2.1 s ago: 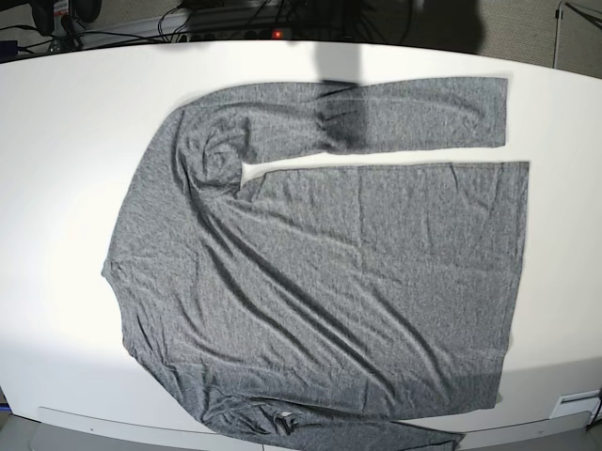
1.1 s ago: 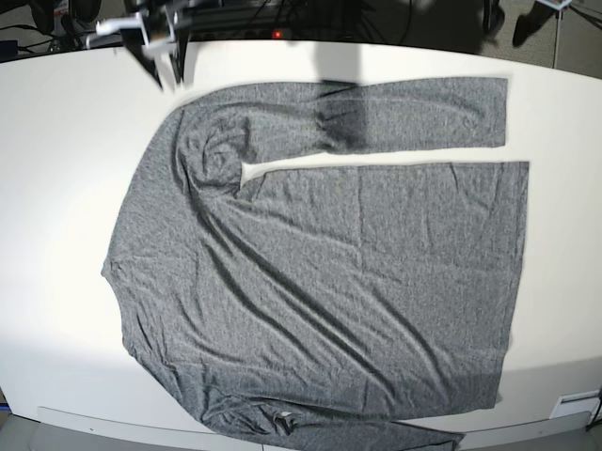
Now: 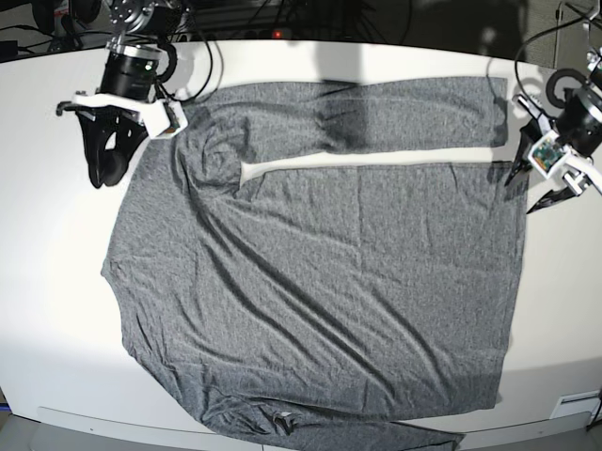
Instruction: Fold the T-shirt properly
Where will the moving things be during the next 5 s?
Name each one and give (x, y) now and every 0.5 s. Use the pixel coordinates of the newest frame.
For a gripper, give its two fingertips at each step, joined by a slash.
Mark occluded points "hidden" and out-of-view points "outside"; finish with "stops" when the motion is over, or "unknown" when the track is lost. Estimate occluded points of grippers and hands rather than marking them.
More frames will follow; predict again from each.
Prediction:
robot's left gripper: (526, 205)/(508, 185) (521, 212)/(502, 192) (514, 240)/(492, 216) (494, 212)/(473, 187) (456, 173)/(444, 149) (510, 202)/(497, 173) (525, 178)/(515, 150) (507, 163)/(500, 151) (499, 158)/(498, 157) stops
robot's right gripper: (122, 185)/(109, 188) (156, 127)/(147, 137) (183, 166)/(173, 180) (162, 153)/(159, 159) (149, 140)/(146, 145) (140, 146)/(120, 176) (139, 155)/(118, 184) (139, 156)/(117, 185) (147, 131)/(141, 164) (138, 85)/(137, 117) (155, 81)/(154, 114)

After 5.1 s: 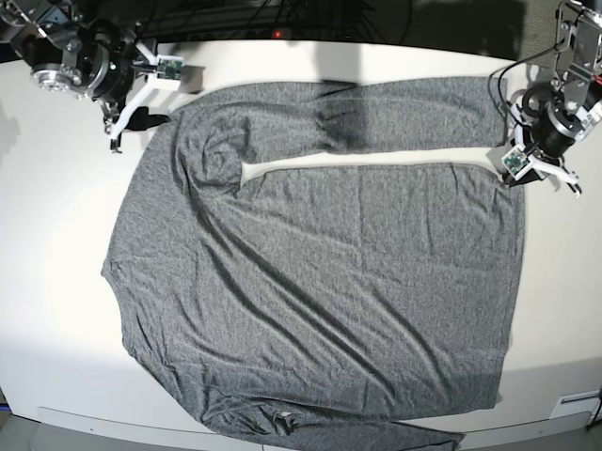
grey long-sleeved T-shirt: (315, 263) (315, 263) (314, 263) (314, 264) (314, 268) (313, 276) (313, 288) (313, 300) (314, 308) (315, 317) (315, 320)
robot's left gripper: (498, 158)/(497, 156) (498, 158)/(497, 156) (486, 158)/(485, 156) (491, 162)/(489, 160) (495, 185)/(494, 183) (530, 234)/(529, 233) (532, 241)/(531, 240) (534, 241)/(533, 239) (543, 266)/(542, 265) (539, 270)/(538, 268) (522, 272)/(521, 271)
robot's right gripper: (166, 79)/(164, 112) (177, 92)/(173, 119) (191, 75)/(189, 99) (189, 98)/(189, 99) (199, 139)/(198, 140) (207, 211)/(206, 212) (213, 258)/(212, 258) (171, 301)/(170, 301) (160, 302)/(159, 303) (154, 333)/(153, 333) (178, 366)/(177, 366)

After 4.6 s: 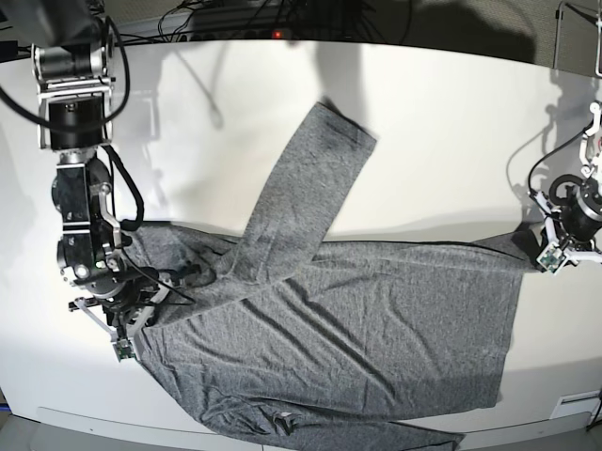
grey long-sleeved T-shirt: (315, 317) (315, 320) (314, 327) (313, 334) stops
robot's left gripper: (540, 267)/(539, 265) (518, 286)/(517, 285) (509, 316)/(508, 315) (543, 317)/(542, 316) (518, 323)/(517, 322) (500, 330)/(499, 330) (505, 342)/(503, 341) (505, 342)/(504, 341) (505, 342)/(504, 341) (505, 344)/(503, 343) (534, 351)/(521, 345)
robot's right gripper: (156, 330)/(155, 330) (176, 379)/(175, 379) (173, 373)/(172, 373) (139, 373)/(139, 373) (147, 373)/(146, 373) (155, 384)/(155, 384) (157, 392)/(157, 392) (167, 394)/(144, 397) (178, 379)/(154, 383) (146, 384)/(123, 380) (160, 383)/(137, 380)

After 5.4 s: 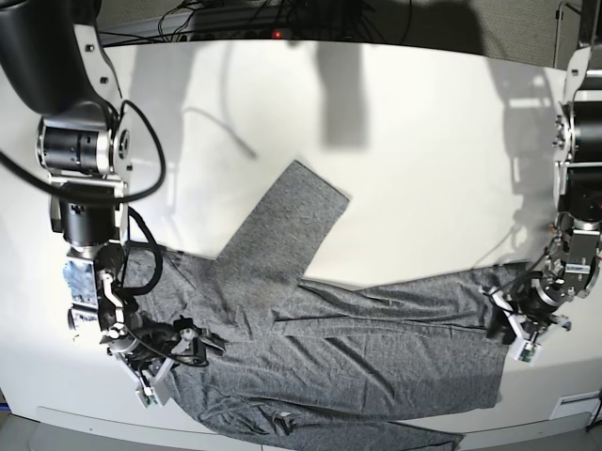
grey long-sleeved T-shirt: (313, 336) (313, 336) (313, 336) (313, 336) (313, 336) (313, 339) (315, 346) stops
robot's left gripper: (508, 340)/(494, 335) (428, 294)/(418, 283) (309, 196)/(299, 180) (290, 168)/(276, 145) (302, 176)/(290, 157) (300, 194)/(300, 193) (311, 296)/(311, 295) (382, 341)/(382, 340) (438, 383)/(438, 382) (437, 377)/(436, 376) (447, 378)/(447, 378)
robot's right gripper: (202, 367)/(181, 371) (141, 316)/(119, 322) (101, 326)/(79, 326) (100, 324)/(78, 324) (101, 326)/(79, 325) (101, 327)/(79, 326) (101, 326)/(80, 326) (115, 324)/(94, 323) (126, 324)/(104, 323) (128, 320)/(106, 319) (167, 320)/(145, 318)

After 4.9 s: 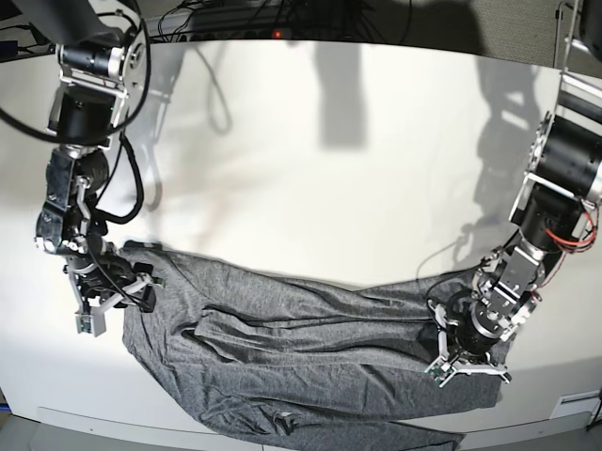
grey long-sleeved T-shirt: (315, 350) (315, 350) (315, 350) (315, 350) (315, 349) (307, 340) (301, 332) (300, 328) (299, 325) stops
robot's left gripper: (441, 371)/(441, 371) (458, 385)/(450, 376) (465, 376)/(455, 370) (471, 317)/(460, 315) (465, 290)/(454, 288) (471, 286)/(460, 283) (487, 249)/(476, 246) (483, 249)/(472, 244) (452, 295)/(441, 292) (461, 251)/(449, 248) (453, 240)/(441, 236)
robot's right gripper: (158, 319)/(136, 318) (187, 319)/(165, 320) (179, 347)/(157, 347) (194, 322)/(172, 322) (174, 290)/(153, 290) (123, 260)/(103, 260) (118, 249)/(98, 249) (119, 239)/(99, 240) (125, 241)/(104, 242) (126, 228)/(106, 229) (124, 222)/(104, 223)

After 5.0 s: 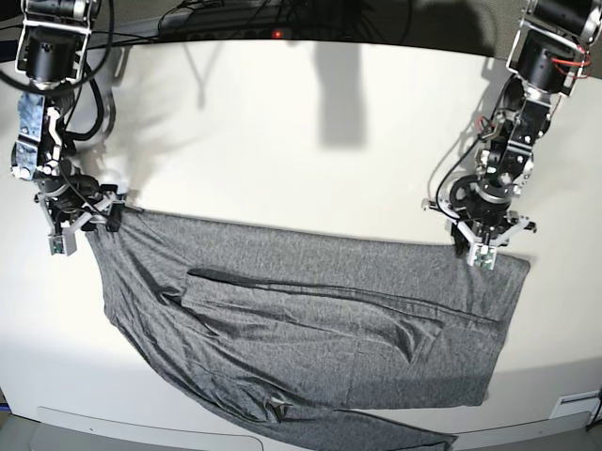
grey long-sleeved T-shirt: (298, 320) (298, 320) (298, 320) (298, 320) (298, 318) (296, 307) (292, 281) (287, 252) (286, 234) (284, 197) (289, 185)
robot's left gripper: (453, 240)/(441, 236) (458, 292)/(447, 287) (471, 276)/(461, 273) (464, 273)/(454, 269) (469, 248)/(459, 245) (476, 226)/(466, 222) (458, 184)/(449, 179) (441, 129)/(432, 124) (445, 104)/(436, 98) (463, 58)/(453, 53) (459, 43)/(449, 37)
robot's right gripper: (124, 222)/(104, 223) (126, 245)/(104, 247) (156, 258)/(134, 260) (178, 274)/(156, 275) (178, 242)/(157, 244) (152, 215)/(131, 218) (134, 161)/(113, 168) (132, 123)/(111, 131) (135, 103)/(114, 113) (108, 88)/(86, 97) (108, 87)/(87, 97)

